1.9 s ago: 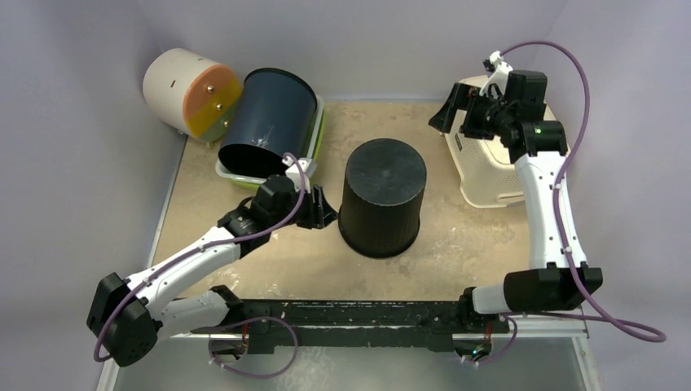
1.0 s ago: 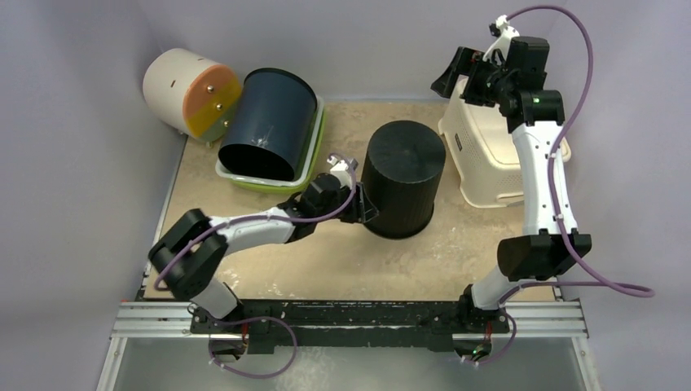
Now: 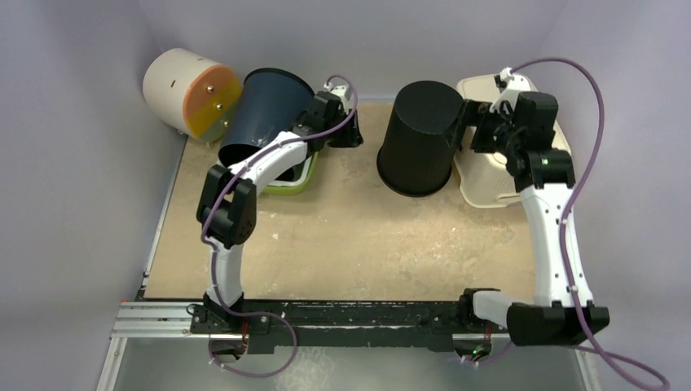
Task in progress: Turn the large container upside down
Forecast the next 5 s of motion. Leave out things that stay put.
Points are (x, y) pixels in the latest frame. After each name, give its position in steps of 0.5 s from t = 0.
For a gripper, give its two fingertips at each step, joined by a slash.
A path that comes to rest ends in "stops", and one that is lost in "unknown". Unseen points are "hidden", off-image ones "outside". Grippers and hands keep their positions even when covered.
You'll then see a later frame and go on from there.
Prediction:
black bucket: (421, 138) (421, 138) (421, 138) (410, 105) stops
large dark blue container: (269, 123) (269, 123) (269, 123) (269, 123) (269, 123) (269, 123) (269, 123) (269, 123) (267, 122) (268, 117) (283, 104)
robot's left gripper: (351, 140)/(362, 140) (333, 144)/(345, 146) (307, 163)/(321, 165) (293, 168)/(307, 170) (279, 172)/(299, 172) (269, 177)/(288, 167) (269, 158)/(282, 143) (266, 143)/(274, 131) (271, 118)/(272, 117) (271, 102)/(272, 101) (275, 85)/(276, 83)
robot's right gripper: (445, 132)/(478, 133) (426, 181)/(454, 183) (408, 162)/(436, 166) (402, 117)/(430, 123) (407, 109)/(436, 114) (404, 122)/(434, 125) (403, 133)/(433, 134) (403, 139)/(433, 140) (402, 143)/(432, 143) stops

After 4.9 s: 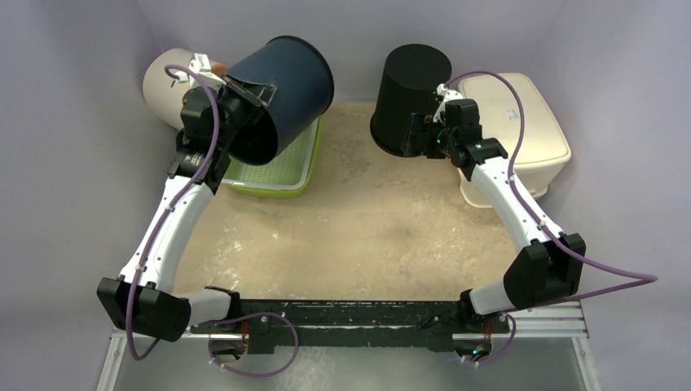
large dark blue container: (276, 100) (330, 129) (372, 175) (383, 186) (384, 186) (385, 182) (384, 179) (380, 178) (388, 178) (390, 176) (391, 173)
robot's left gripper: (273, 86)/(274, 85) (317, 122)/(317, 121) (360, 175)/(361, 174) (365, 180)/(365, 179) (364, 183)/(365, 183) (366, 185)/(366, 184) (364, 183)/(365, 183) (343, 202)/(356, 201) (327, 204)/(343, 203) stops
robot's right gripper: (404, 146)/(434, 147) (416, 130)/(449, 133) (426, 120)/(460, 123) (419, 154)/(451, 156) (429, 156)/(453, 159) (422, 160)/(438, 159) (435, 154)/(435, 154) (431, 157)/(431, 157) (438, 157)/(438, 157) (446, 142)/(448, 142) (432, 167)/(446, 170)

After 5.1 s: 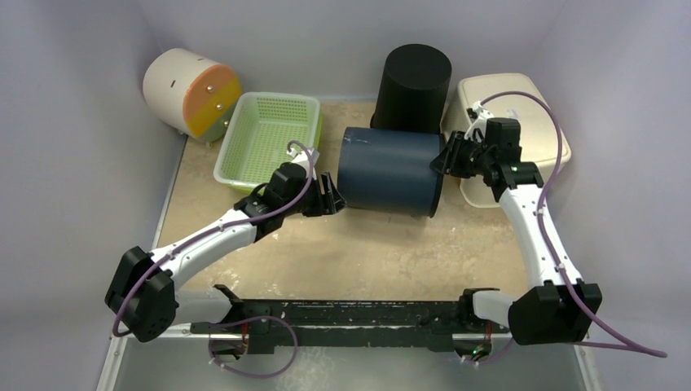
large dark blue container: (391, 172) (388, 161) (403, 156) (415, 160) (409, 161) (397, 162) (401, 158) (410, 156) (437, 157) stops
robot's left gripper: (330, 204)/(346, 203) (333, 206)/(346, 205) (317, 164)/(332, 162) (313, 160)/(328, 157) (316, 160)/(330, 157) (315, 163)/(330, 160) (314, 166)/(329, 164) (311, 168)/(326, 165) (305, 170)/(320, 167) (297, 174)/(315, 171) (290, 168)/(309, 169)
robot's right gripper: (432, 164)/(441, 165) (433, 168)/(433, 168) (445, 159)/(445, 159) (454, 144)/(454, 144) (421, 133)/(421, 133) (379, 133)/(379, 133) (368, 145)/(368, 145) (373, 146)/(374, 146) (399, 136)/(407, 136) (398, 136)/(427, 135) (399, 114)/(430, 112)

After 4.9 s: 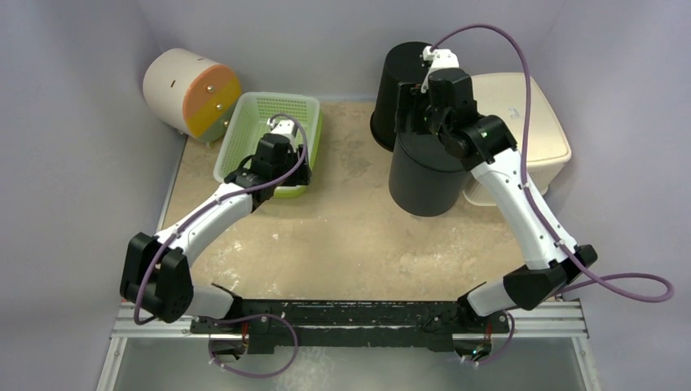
white perforated basket: (269, 140) (269, 140) (268, 140) (264, 133) (278, 123) (293, 110) (311, 141) (327, 177) (341, 183) (351, 184) (350, 188)
robot's left gripper: (291, 172)/(310, 172) (288, 164)/(307, 165) (295, 168)/(312, 170) (296, 161)/(300, 161) (286, 125)/(291, 125) (280, 123)/(284, 122) (299, 163)/(299, 161) (296, 173)/(294, 171) (308, 188)/(307, 185) (313, 206)/(318, 194) (300, 221)/(313, 210)
robot's right gripper: (398, 115)/(430, 113) (395, 118)/(427, 114) (395, 118)/(427, 114) (394, 123)/(426, 118) (392, 125)/(423, 121) (398, 123)/(429, 119) (405, 104)/(438, 102) (405, 111)/(438, 108) (407, 113)/(439, 111) stops

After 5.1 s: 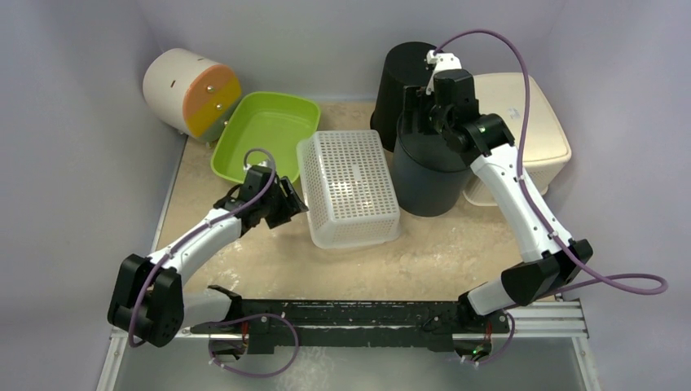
white perforated basket: (349, 189) (349, 189) (349, 189) (350, 189) (349, 188) (349, 187) (349, 187) (350, 188) (351, 193) (348, 205) (348, 205)
green tub: (266, 140) (266, 140) (266, 140) (266, 140) (266, 138) (267, 137) (267, 137) (264, 139) (256, 148) (252, 158) (260, 164)
robot's left gripper: (290, 217)/(306, 208) (263, 196)/(284, 194) (264, 186)/(285, 193) (274, 190)/(292, 200) (277, 171)/(295, 183) (279, 170)/(296, 182) (279, 171)/(294, 181) (286, 178)/(288, 180) (282, 190)/(285, 192) (277, 196)/(280, 198) (280, 172)/(283, 173)
robot's right gripper: (405, 118)/(437, 116) (405, 119)/(437, 116) (407, 119)/(439, 116) (411, 118)/(443, 116) (414, 118)/(446, 116) (413, 118)/(444, 115) (422, 115)/(454, 113) (422, 116)/(453, 114) (422, 115)/(453, 113) (420, 118)/(451, 116) (419, 121)/(449, 118)

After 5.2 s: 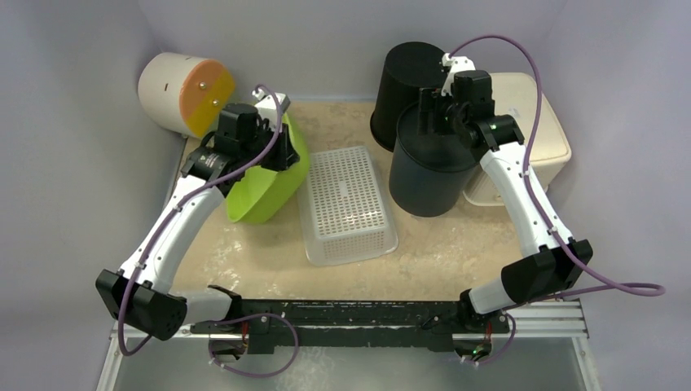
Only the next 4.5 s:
green tub: (265, 166) (290, 161) (290, 158) (274, 158) (266, 155) (254, 147) (243, 175) (242, 184) stops
robot's left gripper: (295, 156)/(299, 157) (318, 144)/(320, 144) (303, 139)/(304, 137) (282, 148)/(282, 147) (270, 166)/(268, 164) (267, 175)/(265, 170) (272, 232)/(272, 230) (272, 214)/(275, 202) (273, 166)/(289, 154) (279, 143)/(301, 135)
robot's right gripper: (419, 121)/(449, 118) (420, 121)/(450, 118) (420, 121)/(450, 118) (418, 120)/(447, 117) (415, 125)/(444, 122) (415, 128)/(444, 125) (414, 134)/(442, 131) (414, 134)/(443, 130) (397, 113)/(432, 106) (351, 101)/(386, 89)

